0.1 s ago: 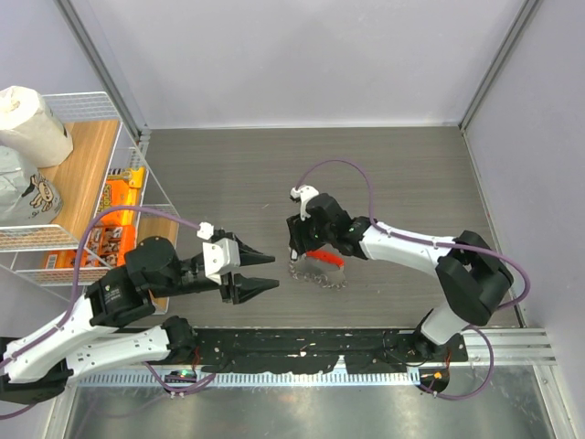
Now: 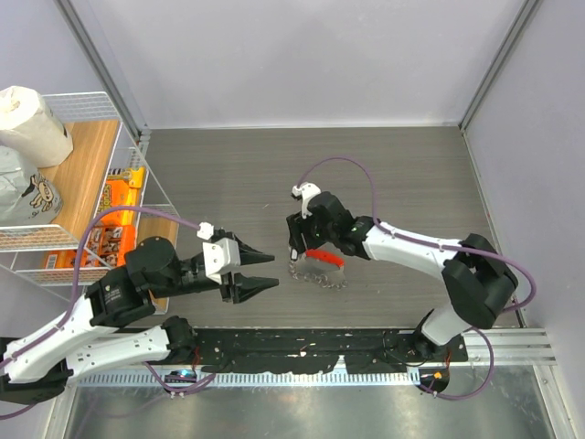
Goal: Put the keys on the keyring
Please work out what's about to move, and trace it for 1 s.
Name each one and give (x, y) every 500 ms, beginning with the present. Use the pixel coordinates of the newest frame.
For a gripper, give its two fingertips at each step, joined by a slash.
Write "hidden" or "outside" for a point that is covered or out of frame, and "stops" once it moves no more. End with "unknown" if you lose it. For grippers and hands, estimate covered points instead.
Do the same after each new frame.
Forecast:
robot's left gripper: (277, 260)/(281, 280) (268, 239)/(282, 281) (246, 226)/(267, 264)
robot's right gripper: (292, 242)/(308, 232) (308, 214)/(337, 199) (343, 200)/(377, 187)

